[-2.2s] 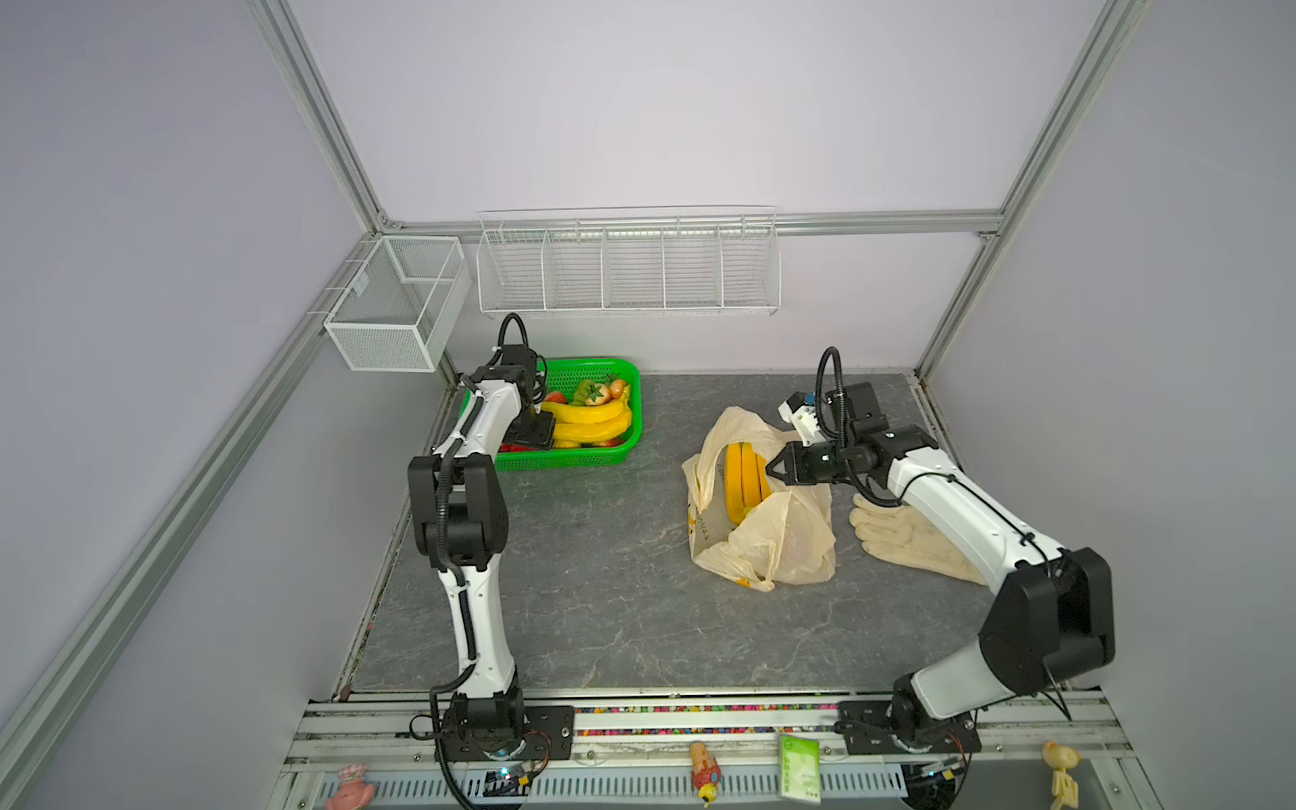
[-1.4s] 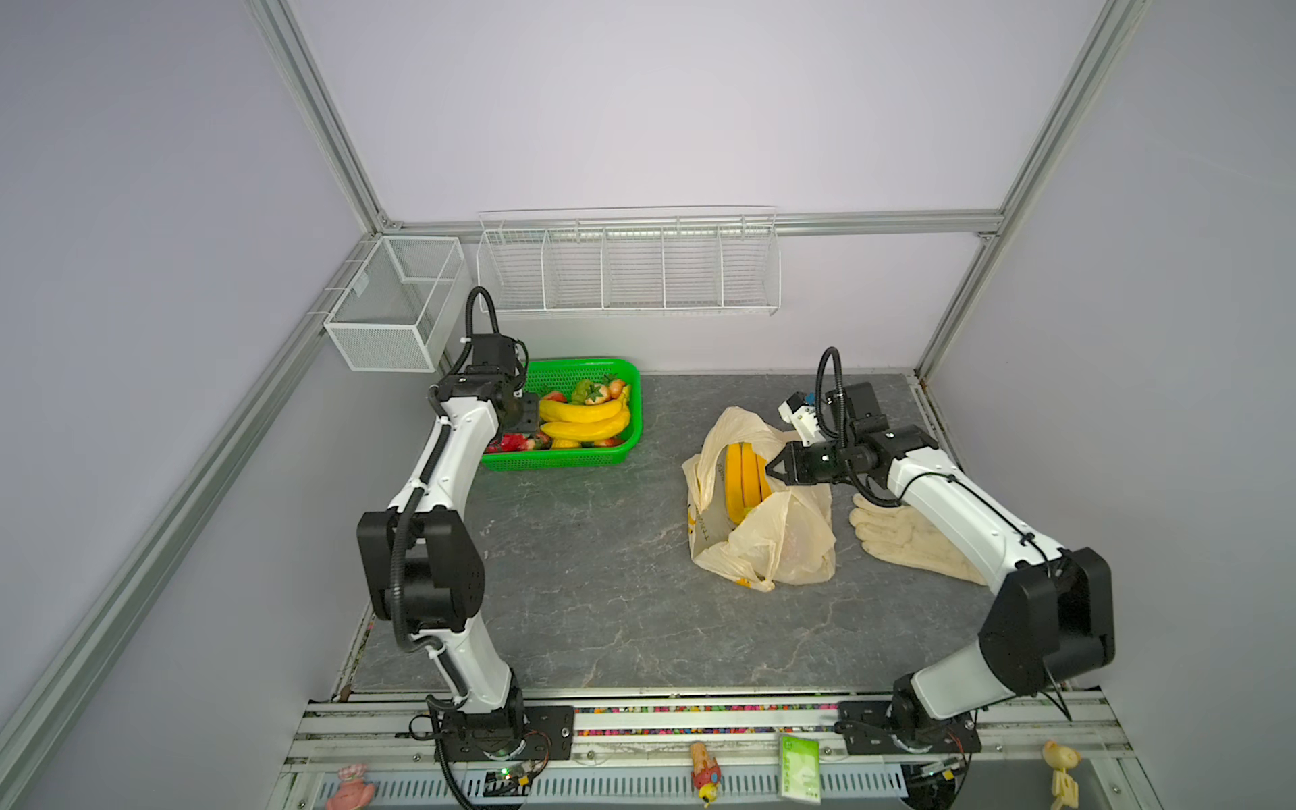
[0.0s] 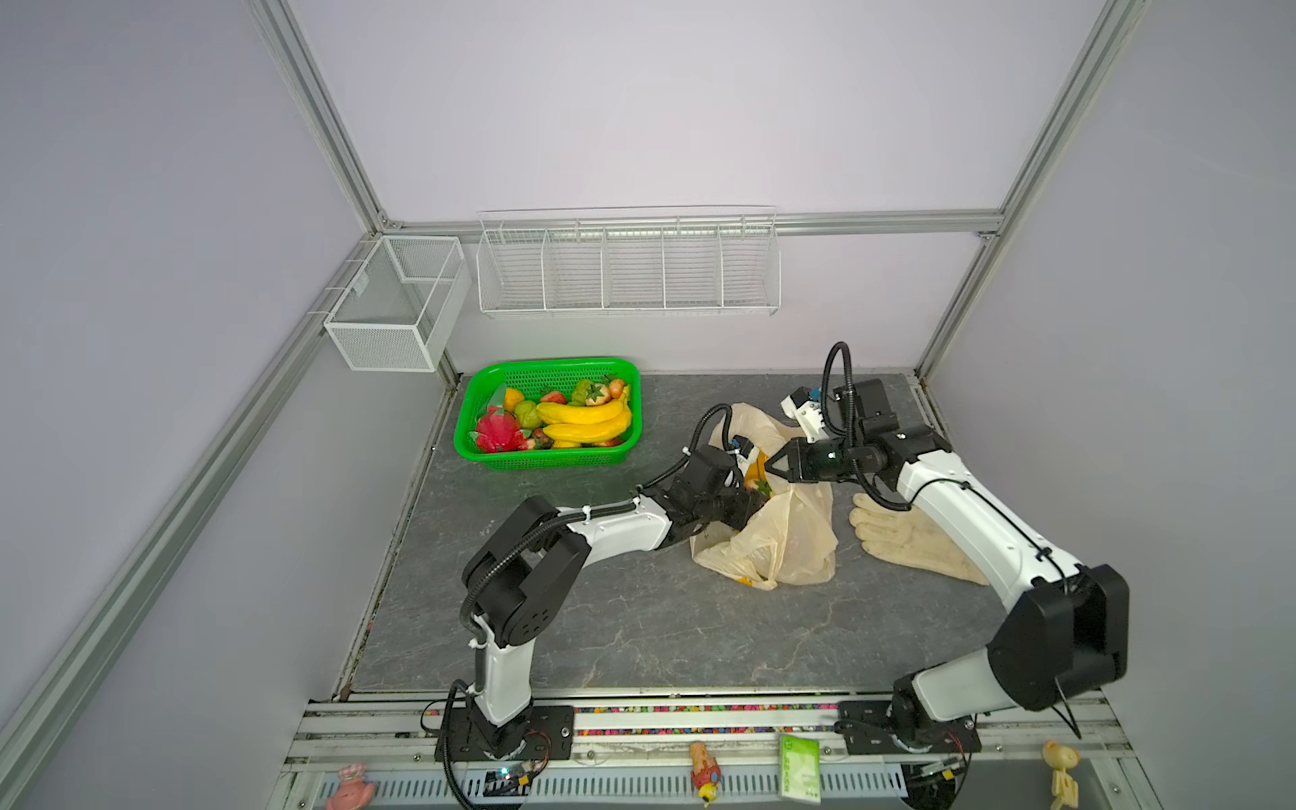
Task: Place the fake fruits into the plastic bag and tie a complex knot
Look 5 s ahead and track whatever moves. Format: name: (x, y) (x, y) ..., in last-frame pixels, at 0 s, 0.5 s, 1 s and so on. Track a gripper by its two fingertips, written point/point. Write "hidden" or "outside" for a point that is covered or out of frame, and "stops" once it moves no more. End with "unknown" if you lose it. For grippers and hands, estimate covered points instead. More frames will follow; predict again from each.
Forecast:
robot's left gripper: (749, 495)/(771, 505) (756, 500)/(786, 515) (739, 500)/(773, 518) (727, 476)/(756, 491) (561, 428)/(597, 421) (574, 400)/(597, 395) (581, 384)/(598, 379) (589, 383)/(599, 380) (593, 383)/(598, 381) (591, 383)/(592, 382) (580, 358)/(581, 358)

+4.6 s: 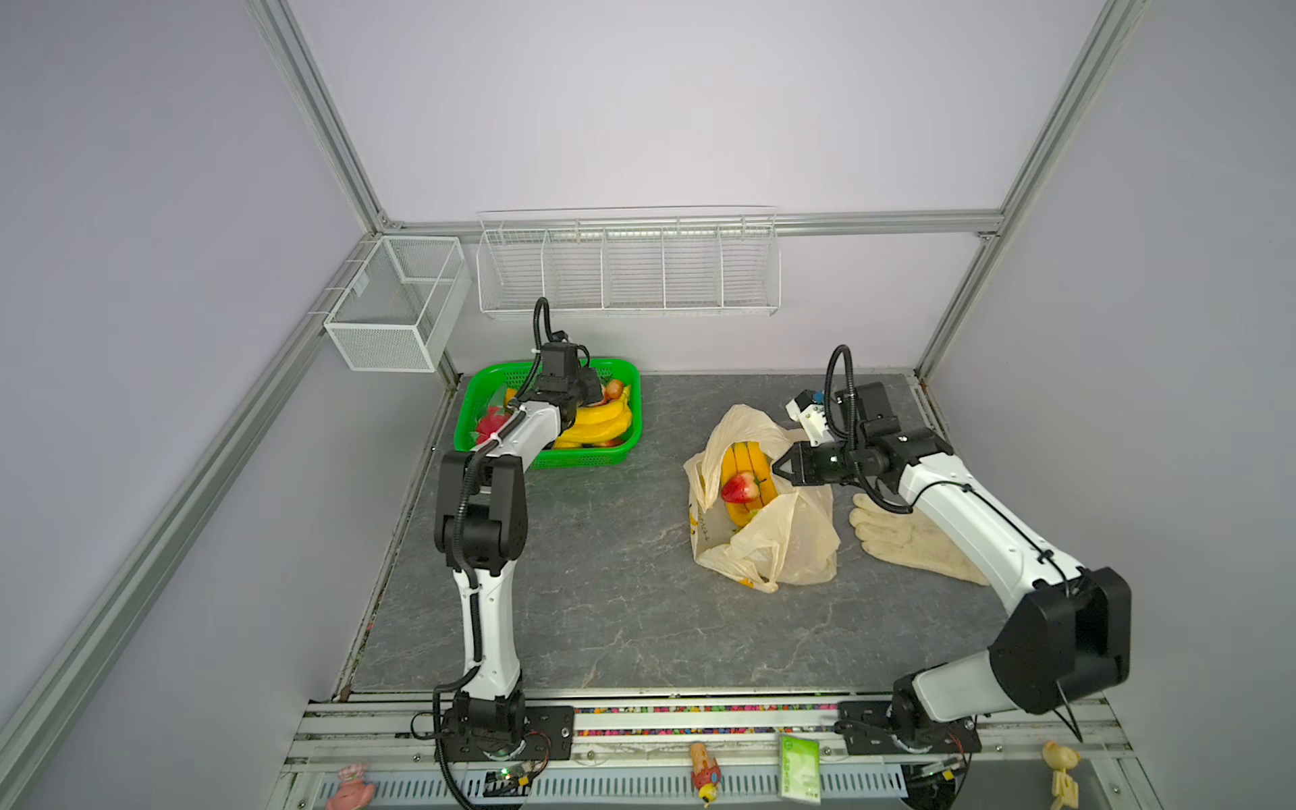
red fake strawberry: (739, 488) (739, 488) (739, 488) (740, 488) (741, 488) hidden hidden (718, 514) (717, 512) (717, 513) (731, 523)
red-yellow fruit with green leaves: hidden (592, 378) (636, 432) (697, 472) (732, 487) (753, 493) (760, 485) stops
robot's left gripper: (588, 382)/(590, 381) (579, 363)/(580, 363) (620, 421)/(622, 421) (684, 458)/(686, 458) (725, 462)/(726, 462) (765, 488)/(768, 489) (746, 472)/(774, 487) (721, 460)/(749, 485) (649, 453)/(688, 478) (691, 464)/(728, 496) (700, 468)/(710, 475)

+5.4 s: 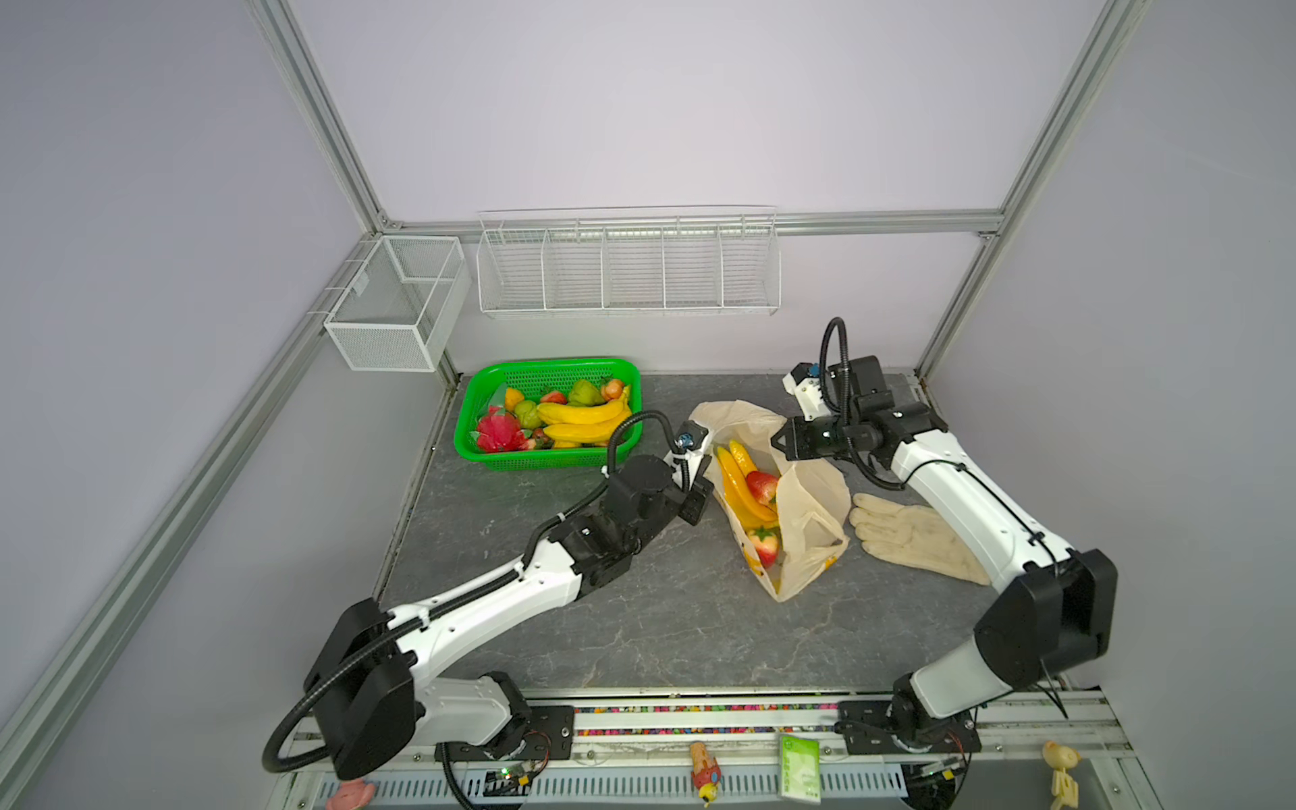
cream plastic bag with banana print: (770, 496) (755, 498) (754, 496) (755, 494) (753, 484) (746, 480) (737, 497) (744, 494) (748, 501) stops
red fake strawberry: (763, 547) (784, 539) (787, 535) (787, 533) (784, 529) hidden hidden hidden hidden hidden hidden
robot's left gripper: (707, 459)/(709, 460) (699, 497)/(700, 497) (697, 495)/(698, 496) (696, 497)/(697, 497) (667, 472)/(669, 473) (646, 398)/(648, 398) (663, 417)/(664, 418) (677, 418)/(678, 418) (678, 427)/(679, 427) (666, 426)/(686, 432) (626, 407)/(665, 451)
robot's right gripper: (771, 443)/(773, 443) (723, 446)/(751, 440) (794, 494)/(840, 485) (834, 524)/(864, 531) (865, 461)/(868, 462) (869, 394)/(871, 394) (841, 406)/(845, 406) (847, 379)/(885, 378) (712, 485)/(737, 443) (695, 476)/(696, 474) (696, 490)/(696, 488)

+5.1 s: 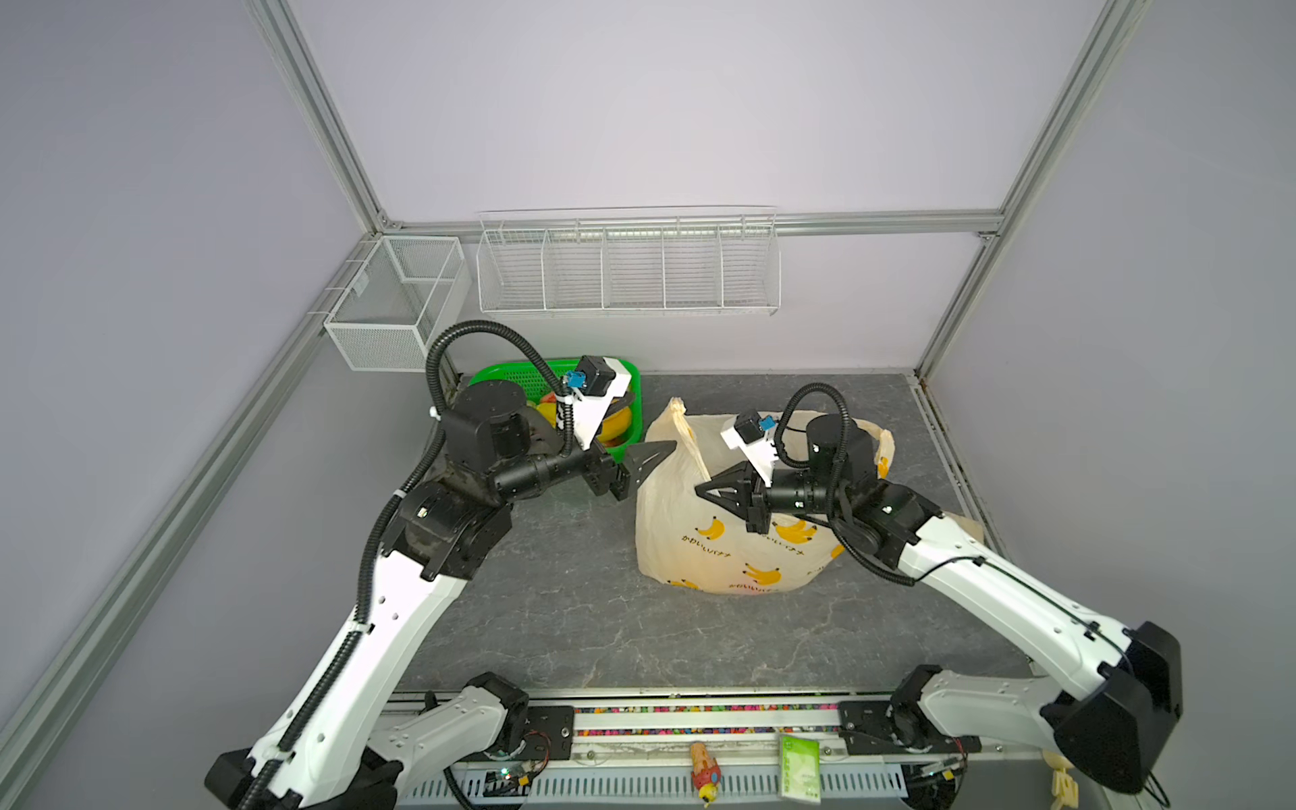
robot's left gripper: (633, 397)/(672, 443) (678, 392)/(699, 425) (692, 403)/(693, 404) (687, 409)/(688, 409) (687, 410)/(688, 410) (694, 414)/(695, 414) (682, 410)/(683, 410) stops
robot's right gripper: (696, 491)/(696, 489) (696, 492)/(696, 490) (708, 465)/(721, 450) (683, 464)/(705, 419) (683, 478)/(685, 473) (682, 498)/(704, 452) (643, 458)/(685, 426) (664, 453)/(690, 443) (691, 469)/(697, 462) (680, 501)/(706, 464) (656, 460)/(705, 433)

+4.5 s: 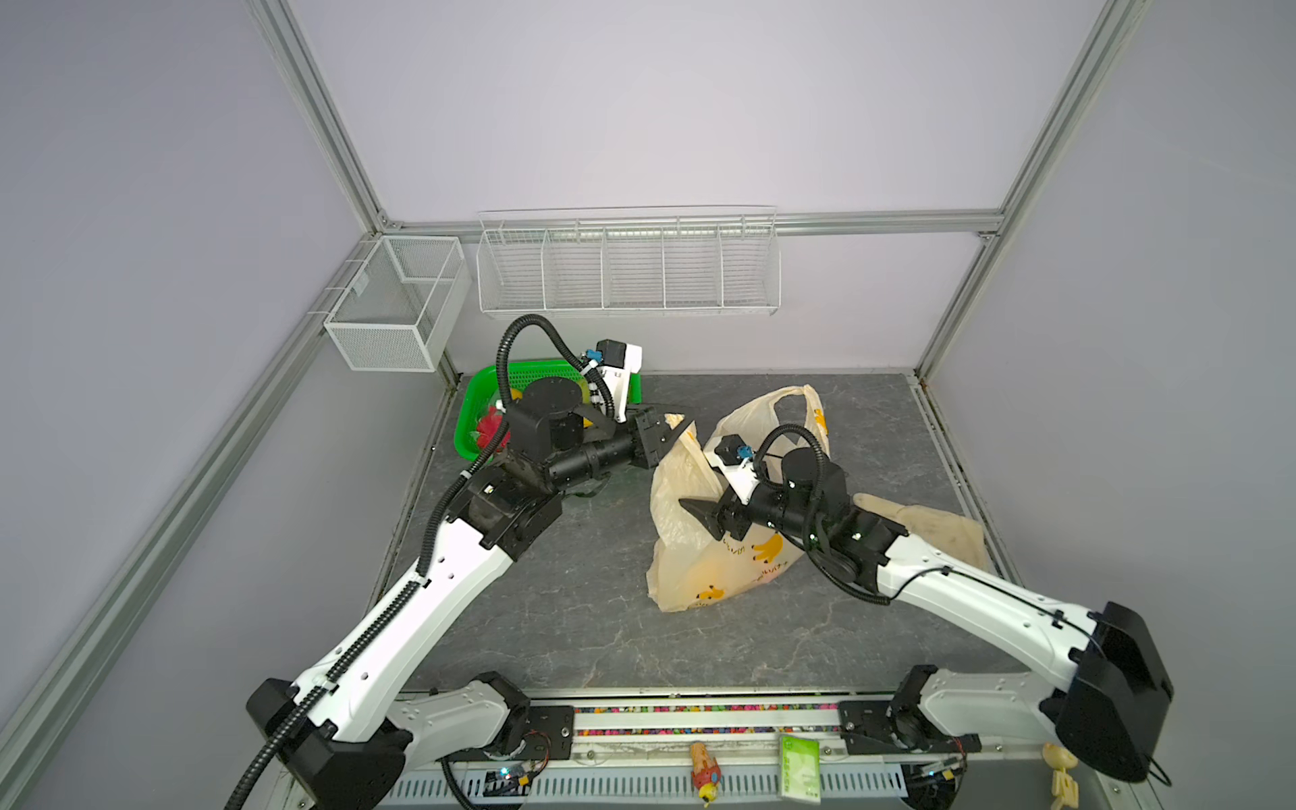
robot's left gripper: (690, 413)/(691, 413) (681, 411)/(682, 411) (674, 411)/(675, 411) (661, 402)/(662, 401) (677, 388)/(678, 388) (683, 393)/(684, 393) (677, 398)/(679, 397) (666, 394)/(667, 394) (666, 394)/(667, 394) (666, 410)/(681, 416) (619, 408)/(655, 446)
robot's right gripper: (680, 501)/(706, 465) (656, 460)/(705, 433) (652, 433)/(698, 423) (671, 447)/(684, 443) (655, 458)/(703, 430) (659, 454)/(683, 409) (658, 453)/(658, 451) (688, 438)/(718, 404) (760, 456)/(799, 425) (677, 479)/(698, 432) (677, 470)/(699, 425)

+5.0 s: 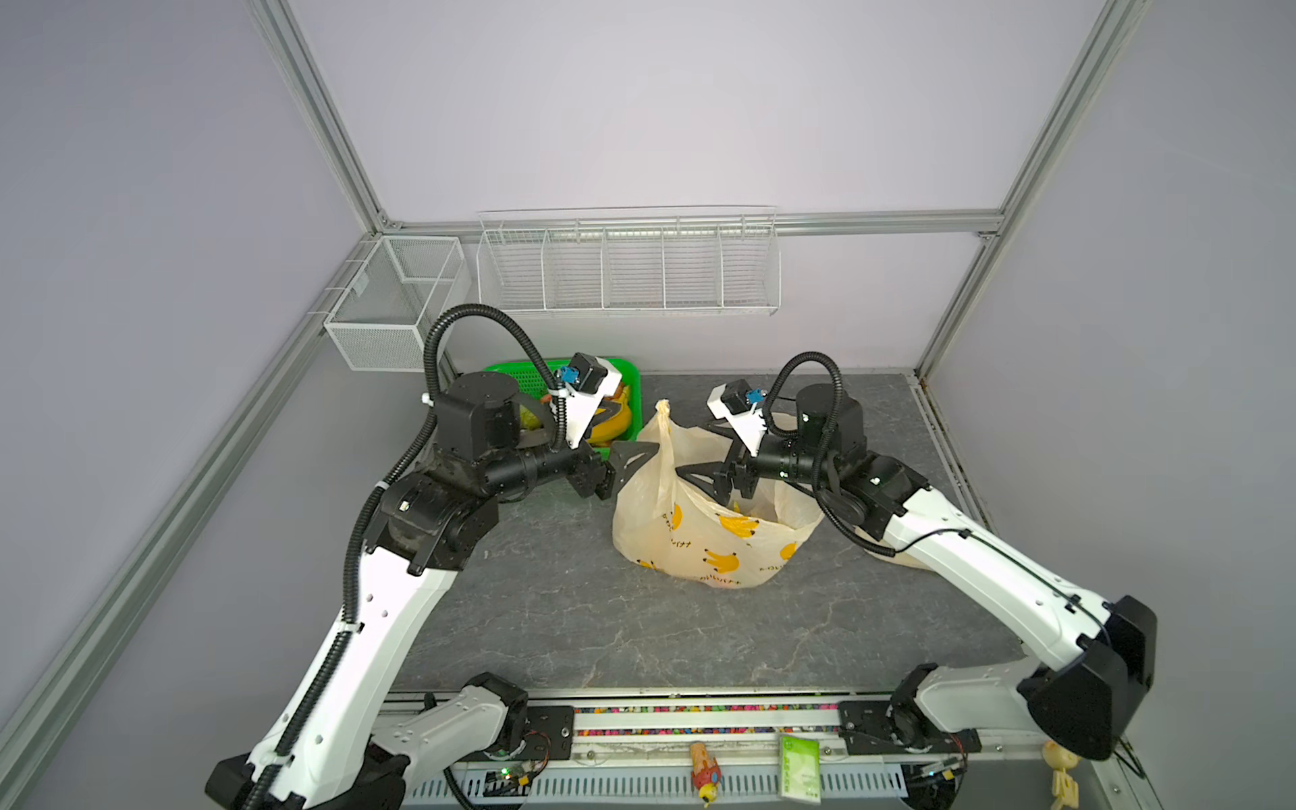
robot's left gripper: (619, 408)/(655, 446) (642, 381)/(676, 432) (680, 404)/(681, 406) (684, 403)/(685, 404) (678, 404)/(679, 405) (666, 406)/(667, 406) (659, 405)/(660, 405) (654, 398)/(655, 398) (652, 387)/(653, 387) (641, 379)/(642, 379) (641, 382)/(642, 382)
robot's right gripper: (677, 470)/(699, 425) (675, 471)/(696, 429) (678, 471)/(698, 428) (660, 471)/(666, 452) (659, 477)/(677, 445) (635, 435)/(675, 409) (649, 431)/(682, 421) (664, 452)/(668, 450) (645, 471)/(692, 441) (747, 453)/(794, 416) (820, 473)/(866, 469)

